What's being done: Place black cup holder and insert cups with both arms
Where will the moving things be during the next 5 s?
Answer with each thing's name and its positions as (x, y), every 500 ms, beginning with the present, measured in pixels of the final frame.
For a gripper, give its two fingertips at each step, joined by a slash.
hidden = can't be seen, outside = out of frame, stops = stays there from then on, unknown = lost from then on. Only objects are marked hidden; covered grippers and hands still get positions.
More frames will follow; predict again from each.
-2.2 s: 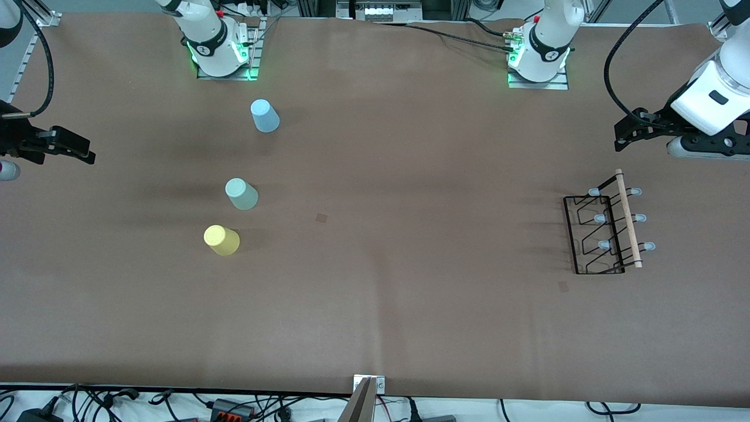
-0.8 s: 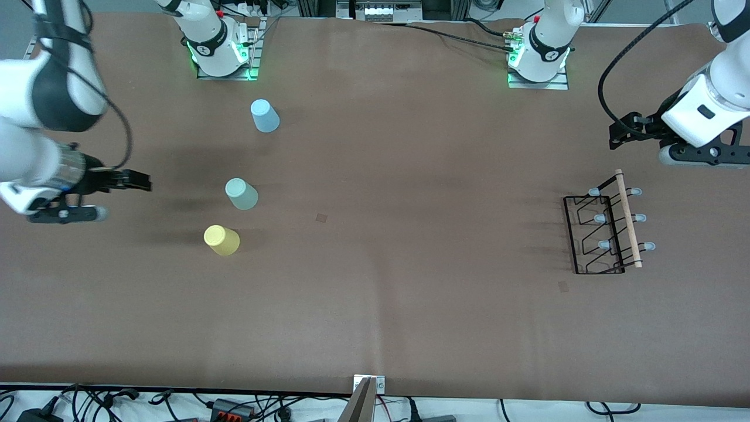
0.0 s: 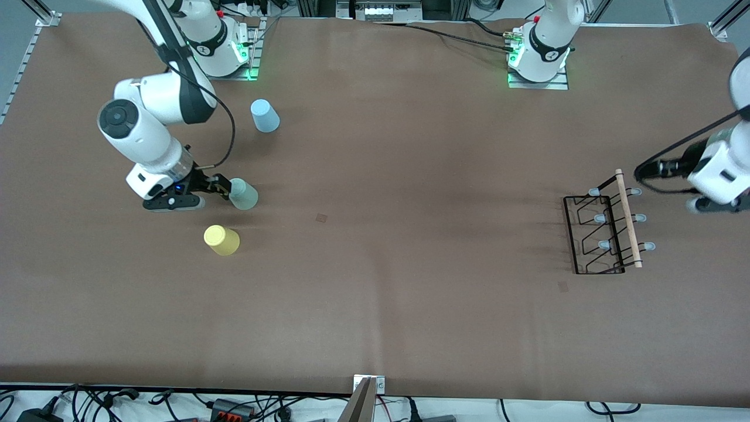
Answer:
black wire cup holder with wooden handle: (606, 227) (606, 227) (606, 227) (605, 227) (605, 227) (595, 220) (526, 205) (462, 211) (399, 202) (378, 199) (377, 199)
pale green cup: (241, 193) (241, 193) (241, 193) (242, 194) (243, 196) (243, 196) (242, 197) (239, 199) (219, 191) (191, 168) (189, 159)
robot's left gripper: (638, 178)/(680, 175) (624, 220)/(663, 223) (616, 226)/(652, 230) (614, 227)/(637, 229) (622, 228)/(628, 229) (620, 219)/(627, 220) (539, 205)/(546, 206) (462, 212)/(469, 213) (401, 204)/(407, 205) (373, 196)/(379, 197) (368, 195)/(378, 197)
robot's right gripper: (192, 200)/(225, 198) (210, 205)/(241, 204) (223, 199)/(253, 199) (224, 196)/(254, 197) (224, 195)/(254, 196) (224, 194)/(254, 195) (229, 196)/(250, 196) (226, 197)/(247, 198) (208, 194)/(232, 195) (174, 163)/(200, 166) (170, 152)/(197, 155)

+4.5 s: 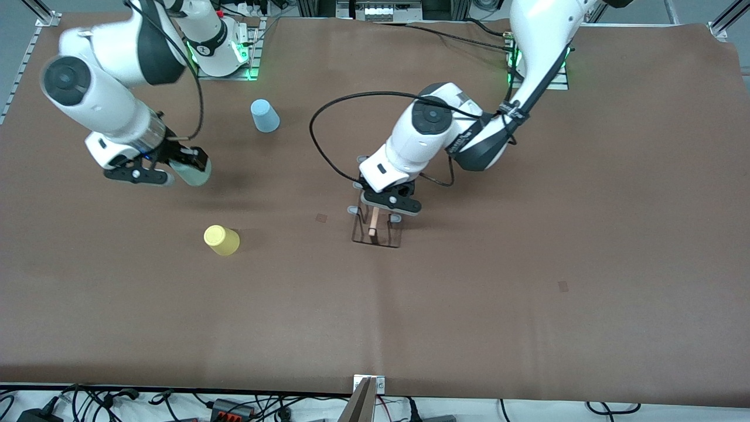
pale green cup: (191, 169) (189, 160) (192, 154) (234, 151) (307, 148) (347, 152) (356, 156) (359, 162) (361, 167) stops
robot's left gripper: (374, 196)/(379, 197) (368, 194)/(377, 196) (387, 205)/(420, 208) (487, 206)/(529, 206) (568, 195)/(612, 202) (614, 190)/(658, 197) (621, 183)/(664, 193) (605, 176)/(646, 187) (614, 159)/(657, 169) (612, 147)/(654, 156) (614, 149)/(659, 158)
robot's right gripper: (175, 164)/(201, 167) (170, 152)/(197, 155) (175, 152)/(202, 155) (210, 146)/(236, 151) (300, 143)/(321, 154) (342, 145)/(361, 157) (348, 145)/(367, 157) (327, 152)/(355, 168) (208, 187)/(243, 192) (195, 217)/(227, 216) (197, 230)/(230, 227)

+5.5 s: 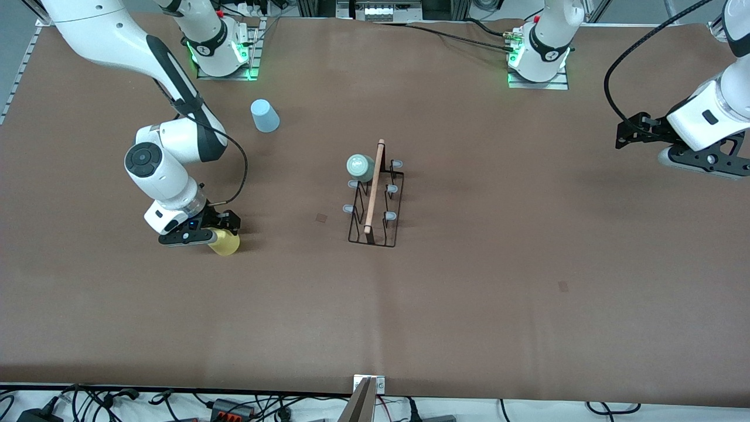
yellow cup: (221, 240) (221, 240) (217, 243) (227, 218) (326, 209) (344, 214) (349, 215) stops
robot's right gripper: (202, 237)/(233, 234) (202, 241)/(233, 238) (203, 243)/(226, 240) (213, 211)/(239, 214) (318, 201)/(340, 211) (335, 206)/(356, 216) (329, 210)/(356, 223) (216, 193)/(252, 209) (47, 162)/(91, 172) (7, 143)/(58, 150) (29, 144)/(78, 148)

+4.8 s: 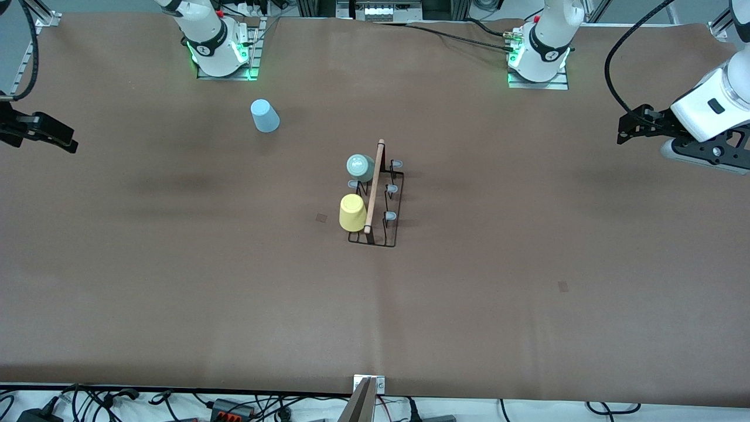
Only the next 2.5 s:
robot's left gripper: (620, 140)/(667, 150) (621, 140)/(668, 150) (617, 134)/(664, 145) (614, 125)/(661, 137) (620, 130)/(670, 139) (622, 133)/(671, 142)
robot's right gripper: (23, 143)/(73, 148) (22, 143)/(71, 148) outside/(44, 145) (4, 136)/(53, 143) (5, 137)/(55, 143) (24, 141)/(70, 145)

